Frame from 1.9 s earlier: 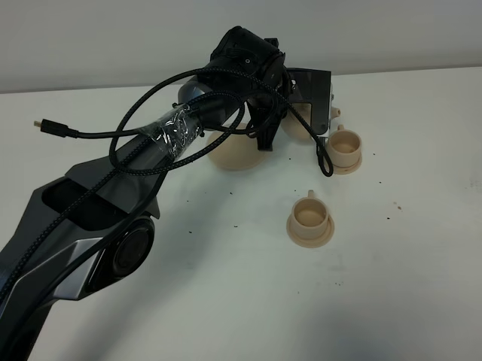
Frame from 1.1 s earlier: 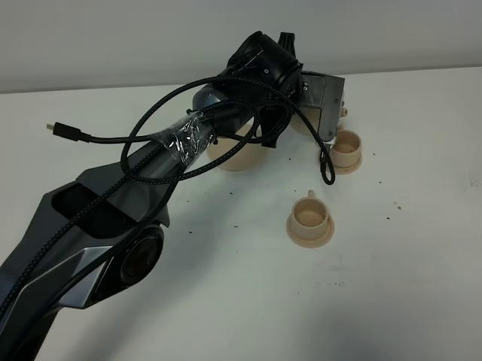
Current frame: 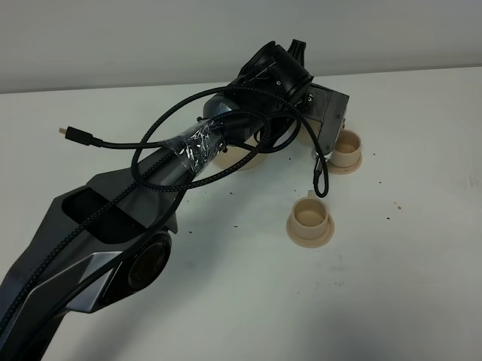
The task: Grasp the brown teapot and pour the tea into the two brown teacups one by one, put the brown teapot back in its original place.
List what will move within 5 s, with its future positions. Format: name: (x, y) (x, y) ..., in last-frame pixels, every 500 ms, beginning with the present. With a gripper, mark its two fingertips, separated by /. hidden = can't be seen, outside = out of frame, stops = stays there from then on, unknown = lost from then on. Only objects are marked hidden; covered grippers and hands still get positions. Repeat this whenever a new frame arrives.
brown teapot: (316, 118) (318, 114) (320, 110) (324, 107) (322, 106) (321, 104) stops
black robot gripper: (294, 104)/(292, 110) (297, 99)/(295, 105) (300, 95)/(297, 100) (305, 92)/(302, 97) (304, 91)/(300, 96) (304, 89)/(300, 94) stops

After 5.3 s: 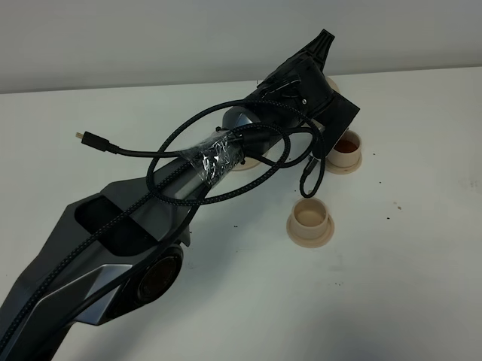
brown teapot: (319, 101) (320, 101) (321, 101) (322, 102) (323, 103) (324, 105) (325, 112) (318, 110) (296, 110) (285, 113) (289, 115)
black robot gripper: (304, 86)/(300, 91) (306, 86)/(302, 91) (307, 86)/(304, 91) (308, 87)/(304, 92) (308, 89)/(304, 94) (308, 90)/(304, 95) (306, 96)/(302, 102) (293, 97)/(291, 103) (269, 103)/(269, 109) (257, 110)/(259, 116) (261, 112)/(263, 118)

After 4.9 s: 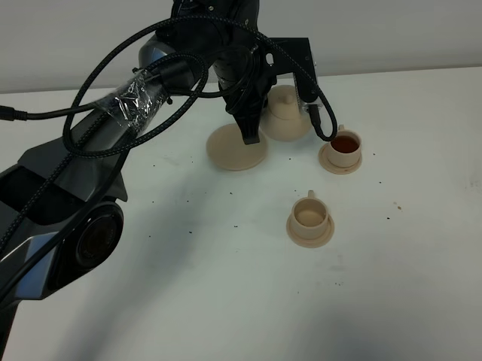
brown teapot: (286, 114) (304, 122) (284, 139) (263, 164) (255, 182) (262, 182) (264, 190) (265, 195) (264, 194) (261, 186) (268, 178)
black robot gripper: (258, 111)/(260, 117) (276, 118)/(278, 124) (254, 134)/(255, 140) (231, 156)/(231, 162) (223, 172)/(222, 178) (230, 172)/(229, 178) (232, 178)/(231, 184) (234, 183)/(233, 189) (234, 181)/(232, 187) (234, 168)/(231, 174) (242, 158)/(239, 164)

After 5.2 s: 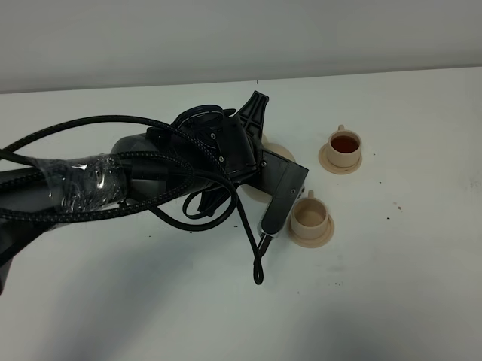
brown teapot: (270, 174) (271, 174) (277, 171) (275, 179) (275, 180) (275, 176) (278, 174) (282, 172) stops
black robot gripper: (246, 154)/(242, 159) (247, 153)/(244, 158) (255, 149)/(252, 154) (255, 155)/(251, 160) (256, 157)/(251, 161) (257, 153)/(252, 158) (262, 151)/(257, 155) (267, 148)/(262, 152) (269, 147)/(263, 151) stops

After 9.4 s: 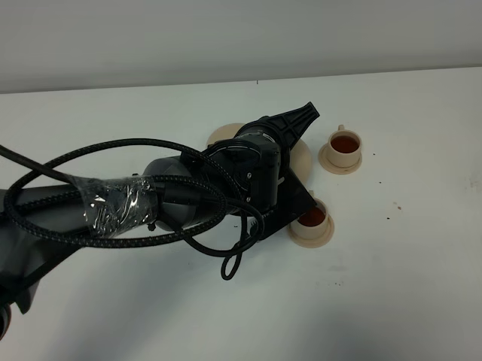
brown teapot: (283, 168) (284, 166) (287, 165) (288, 166) (288, 166) (288, 161) (289, 156) (266, 186) (254, 181) (248, 160) (242, 138)
black robot gripper: (271, 144)/(266, 147) (273, 142)/(268, 146) (275, 141)/(270, 145) (275, 142)/(270, 145) (273, 142)/(268, 146) (267, 141)/(264, 145) (262, 139)/(259, 145) (236, 179)/(236, 185) (224, 181)/(225, 187) (219, 163)/(221, 168) (214, 144)/(217, 150)

